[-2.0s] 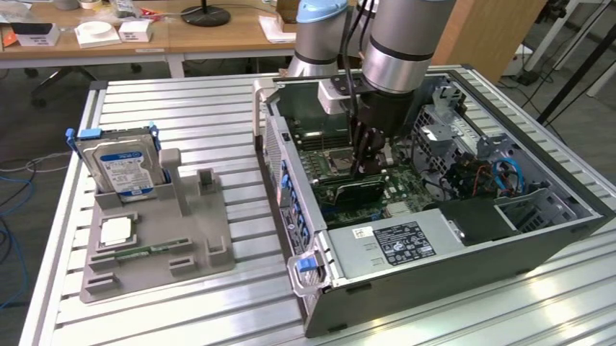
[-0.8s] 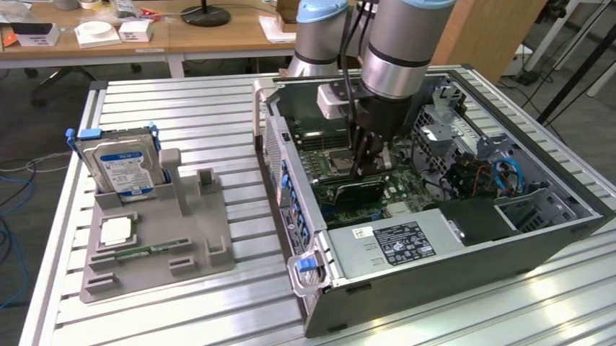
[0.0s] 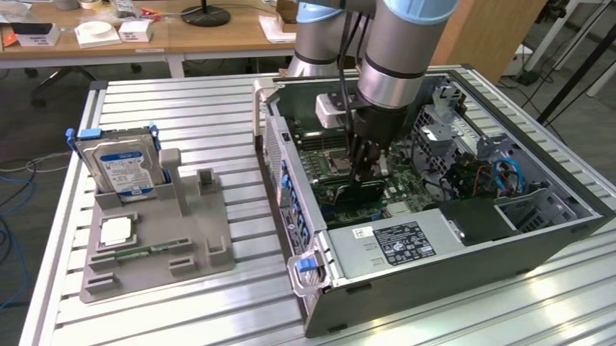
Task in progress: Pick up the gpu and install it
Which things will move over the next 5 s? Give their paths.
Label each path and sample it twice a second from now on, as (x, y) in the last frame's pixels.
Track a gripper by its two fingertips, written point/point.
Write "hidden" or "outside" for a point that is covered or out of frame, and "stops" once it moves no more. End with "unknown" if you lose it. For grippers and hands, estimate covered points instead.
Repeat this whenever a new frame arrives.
gripper: (354, 186)/(354, 186) (353, 188)/(353, 188) (354, 183)/(354, 183) (354, 178)/(354, 178) (342, 180)/(342, 180) (337, 180)/(337, 180) (333, 178)/(333, 178) (325, 179)/(325, 179) (321, 180)/(321, 180) (316, 180)/(317, 180) (316, 180)/(316, 180)

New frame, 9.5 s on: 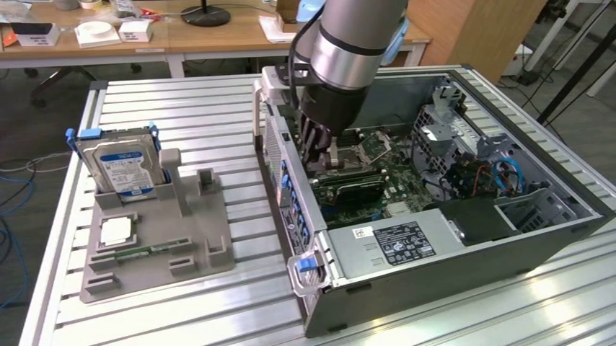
gripper: (305, 177)/(305, 177) (304, 178)/(304, 178) (305, 178)/(305, 178) (311, 177)/(311, 177) (319, 176)/(319, 176) (326, 176)/(327, 176) (333, 177)/(333, 177) (340, 178)/(340, 178) (346, 179)/(346, 179) (353, 180)/(353, 180) (355, 181)/(355, 181)

